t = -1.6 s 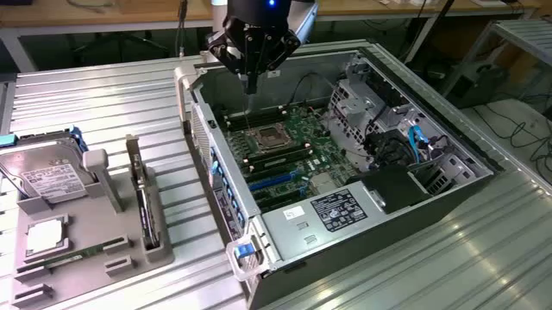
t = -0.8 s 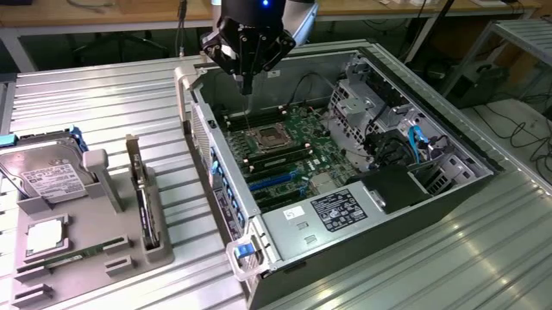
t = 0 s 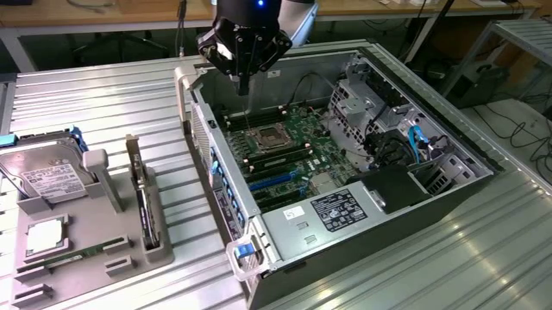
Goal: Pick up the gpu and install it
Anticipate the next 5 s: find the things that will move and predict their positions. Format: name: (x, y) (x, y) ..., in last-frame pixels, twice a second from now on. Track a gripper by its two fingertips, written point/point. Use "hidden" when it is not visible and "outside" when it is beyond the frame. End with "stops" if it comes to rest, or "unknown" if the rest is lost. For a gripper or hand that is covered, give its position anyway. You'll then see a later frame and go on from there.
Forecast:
gripper: (242, 92)/(242, 92) (239, 92)/(239, 92) (237, 92)/(236, 93) (234, 93)/(233, 93) (231, 93)/(231, 93) (229, 94)/(229, 94) (227, 94)/(227, 94) (225, 95)/(225, 95) (223, 95)/(222, 95) (220, 95)/(220, 95) (218, 96)/(217, 96)

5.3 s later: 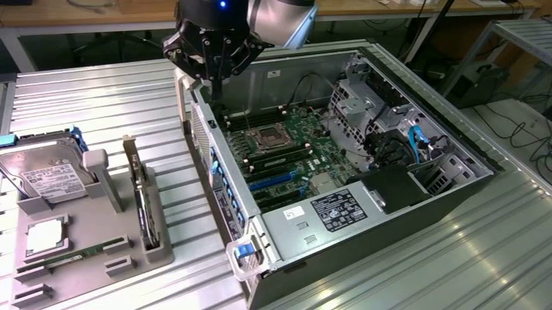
gripper: (216, 96)/(215, 96) (203, 99)/(203, 99) (185, 104)/(184, 104) (182, 104)/(181, 104) (178, 105)/(178, 105) (175, 106)/(175, 106) (172, 107)/(171, 107) (169, 108)/(168, 108) (165, 109)/(165, 109) (161, 110)/(160, 110) (157, 112)/(156, 112)

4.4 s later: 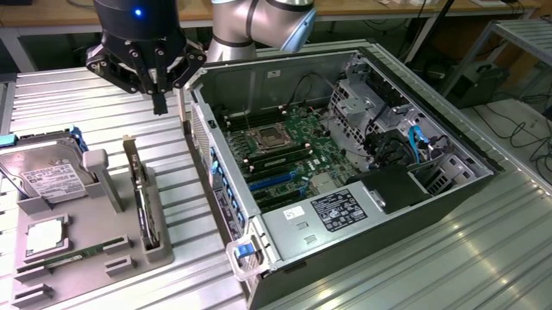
gripper: (162, 110)/(161, 110) (157, 111)/(157, 111) (153, 113)/(153, 113) (150, 114)/(149, 114) (146, 115)/(146, 115) (143, 116)/(142, 116) (139, 117)/(139, 117) (135, 118)/(135, 118) (131, 120)/(131, 120) (128, 121)/(127, 121) (124, 122)/(123, 122)

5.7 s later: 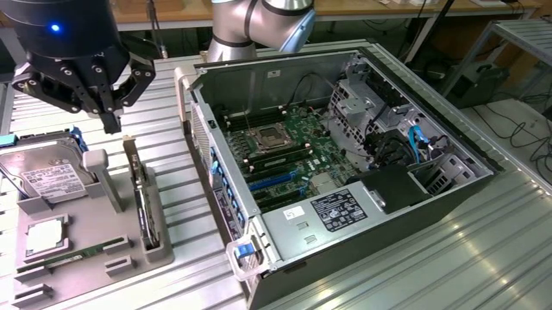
gripper: (115, 129)/(114, 129) (110, 131)/(110, 131) (110, 131)/(110, 131) (110, 131)/(110, 131) (110, 131)/(110, 131) (117, 130)/(103, 132) (129, 127)/(89, 132) (136, 126)/(81, 135) (138, 132)/(84, 142) (139, 137)/(85, 147) (139, 139)/(86, 149)

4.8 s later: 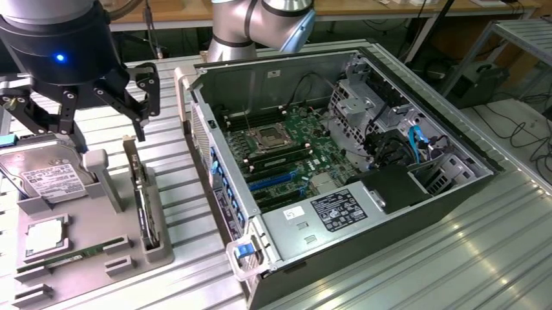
gripper: (139, 138)/(86, 148) (140, 140)/(87, 150) (141, 144)/(88, 154) (142, 150)/(90, 161) (143, 154)/(92, 166) (145, 159)/(94, 171) (146, 163)/(95, 175) (147, 167)/(97, 179) (148, 171)/(99, 183) (149, 174)/(101, 186) (150, 177)/(103, 189)

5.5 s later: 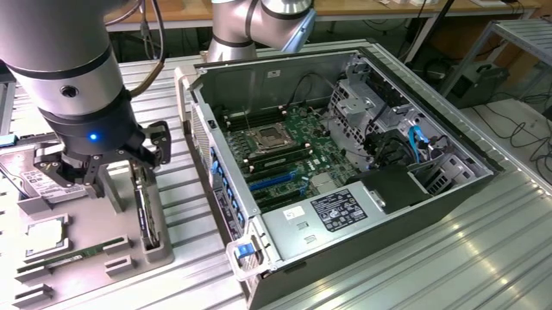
gripper: (151, 180)/(104, 192) (151, 182)/(105, 194) (152, 184)/(107, 196) (153, 187)/(108, 199) (154, 190)/(110, 202) (155, 194)/(112, 206) (156, 197)/(113, 208) (157, 198)/(114, 209) stops

